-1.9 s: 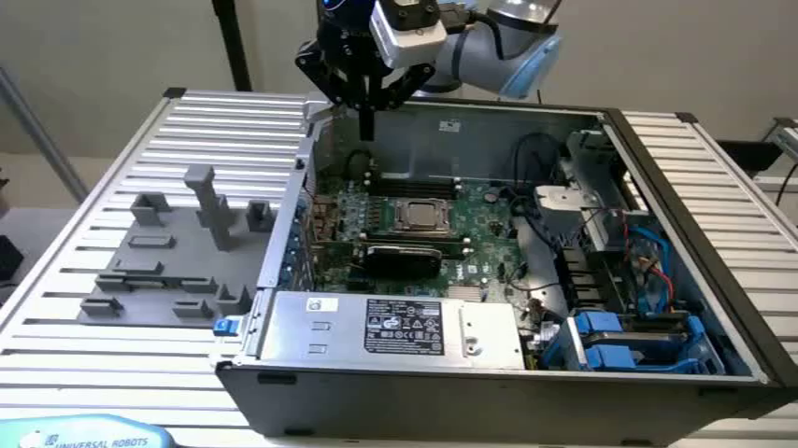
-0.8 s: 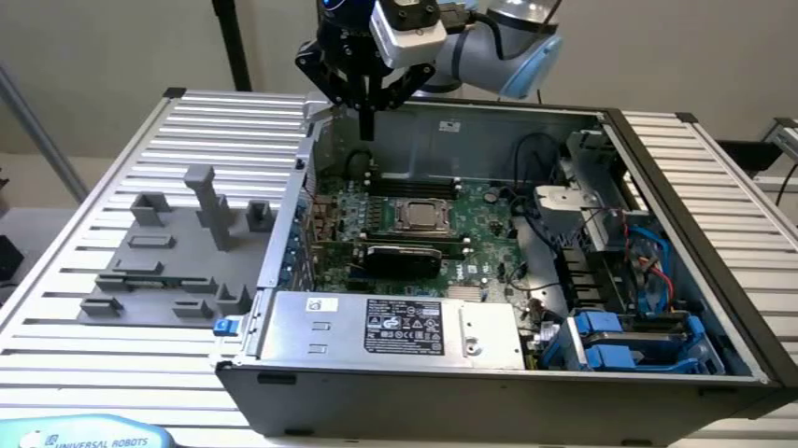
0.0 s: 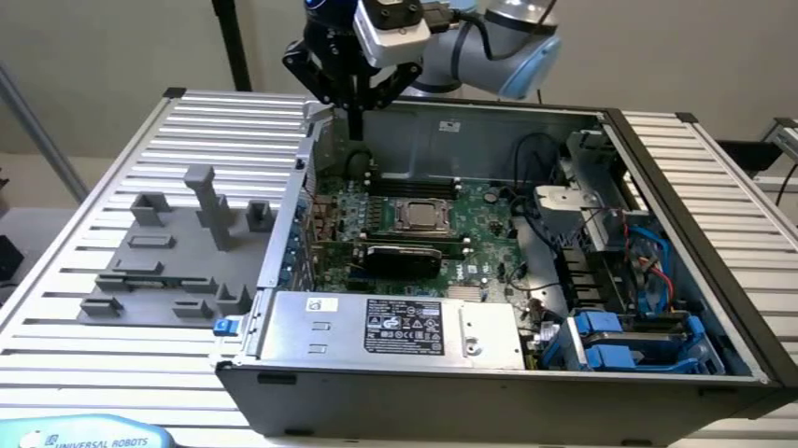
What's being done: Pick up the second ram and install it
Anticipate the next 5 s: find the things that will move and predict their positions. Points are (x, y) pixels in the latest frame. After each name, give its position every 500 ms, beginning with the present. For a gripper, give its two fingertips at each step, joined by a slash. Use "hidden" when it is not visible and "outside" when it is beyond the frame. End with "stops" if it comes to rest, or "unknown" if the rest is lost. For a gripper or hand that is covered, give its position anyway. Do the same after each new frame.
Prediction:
gripper: (359, 136)/(358, 136) (337, 136)/(337, 136) (315, 138)/(315, 138) (293, 140)/(292, 140) (270, 143)/(269, 143) (246, 147)/(245, 147) (222, 150)/(221, 150) (199, 152)/(198, 152) (177, 156)/(177, 156) (156, 160)/(156, 160) (136, 164)/(135, 164)

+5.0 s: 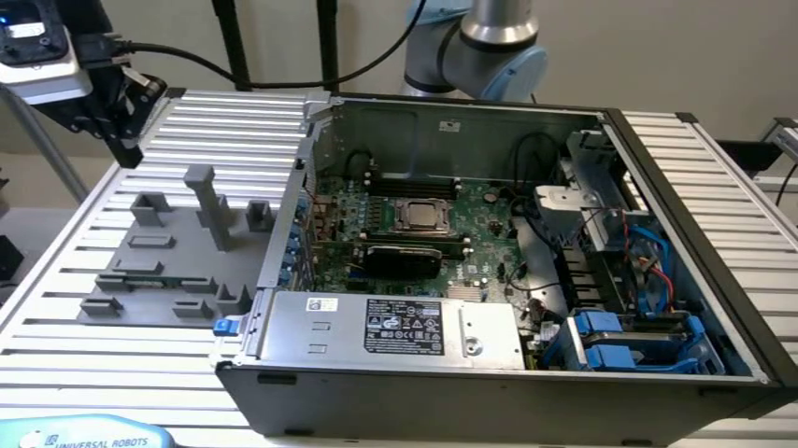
gripper: (136, 164)/(135, 164) (119, 168)/(119, 168) (113, 170)/(113, 170) (113, 170)/(113, 170) (113, 170)/(113, 170) (113, 170)/(113, 170) (114, 172)/(113, 172) (114, 173)/(113, 173) stops

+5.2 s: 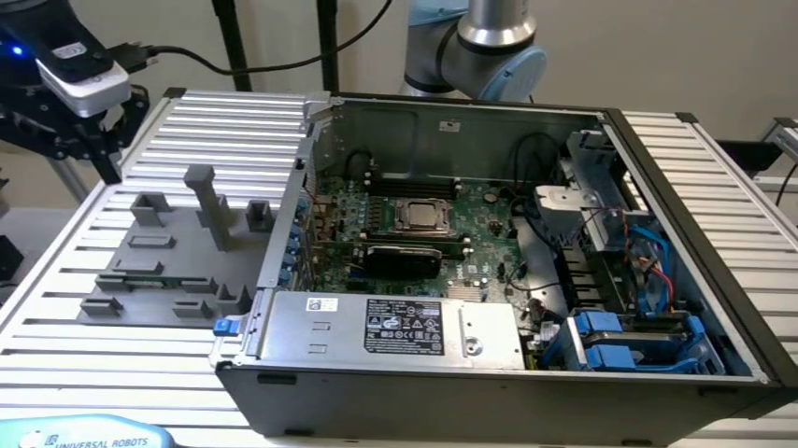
gripper: (116, 180)/(115, 180) (116, 182)/(116, 183) (117, 185)/(117, 185) (118, 188)/(117, 188) (119, 191)/(118, 191) (120, 194)/(119, 194) (121, 197)/(120, 197) (122, 200)/(122, 201) (123, 204)/(123, 204) (125, 207)/(124, 208) (126, 211)/(126, 211)

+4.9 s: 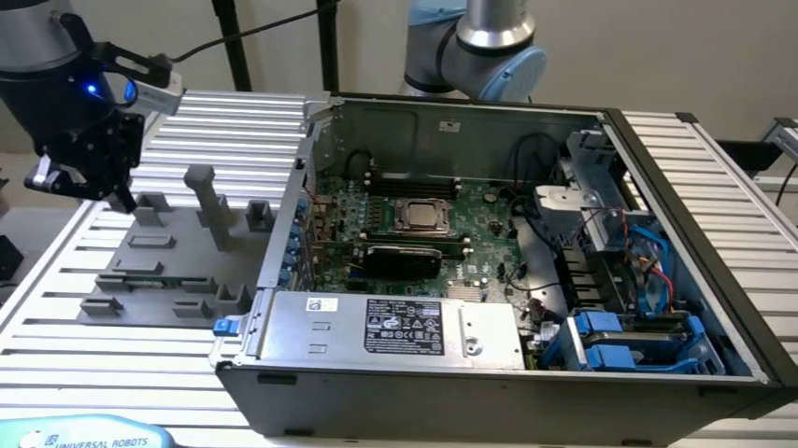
gripper: (126, 210)/(125, 210) (127, 213)/(127, 213) (128, 216)/(128, 217) (128, 221)/(128, 221) (130, 227)/(130, 227) (134, 233)/(134, 233) (139, 238)/(139, 238) (142, 243)/(142, 244) (145, 247)/(143, 252) (148, 249)/(142, 263) (148, 255)/(142, 269)

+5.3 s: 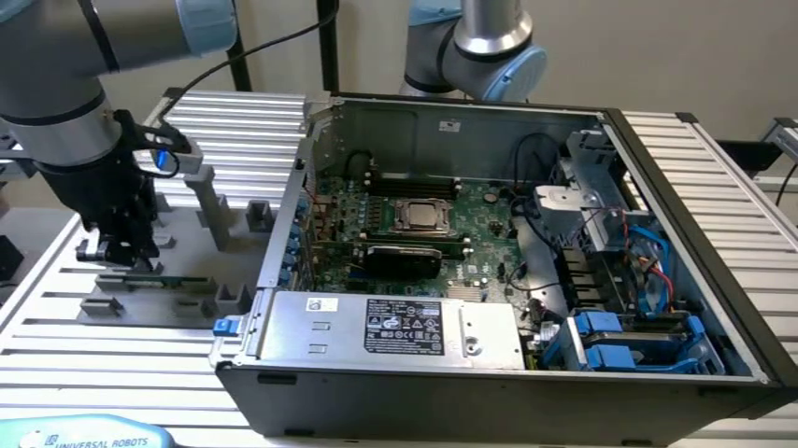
gripper: (149, 258)/(143, 272) (152, 263)/(146, 277) (155, 267)/(148, 280) (156, 269)/(149, 282) (158, 272)/(151, 286) (160, 274)/(153, 288) stops

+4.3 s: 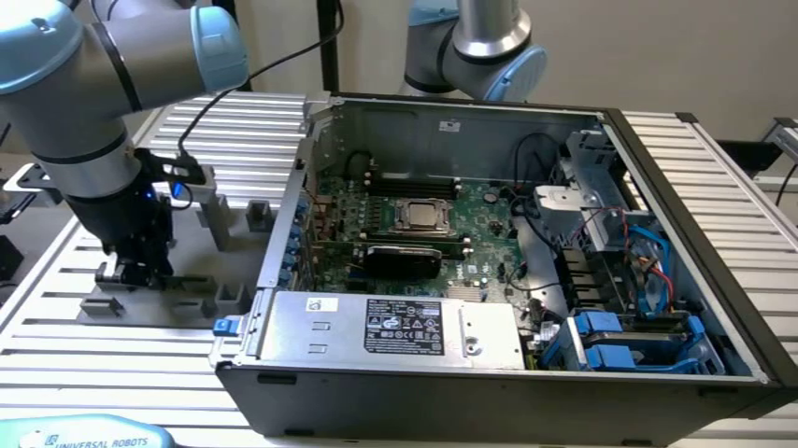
green RAM stick: (155, 281) (155, 280) (155, 280) (156, 279) (156, 279) (156, 279) (156, 279) (152, 274) (148, 269) (142, 256) (136, 244)
gripper: (163, 276)/(157, 289) (163, 277)/(158, 289) (162, 280)/(159, 286) (161, 281)/(160, 284) (161, 281)/(160, 284) (161, 281)/(160, 284) (161, 281)/(160, 284) (159, 278)/(158, 280) (154, 270)/(153, 272) (147, 259)/(146, 261) (141, 247)/(139, 249)

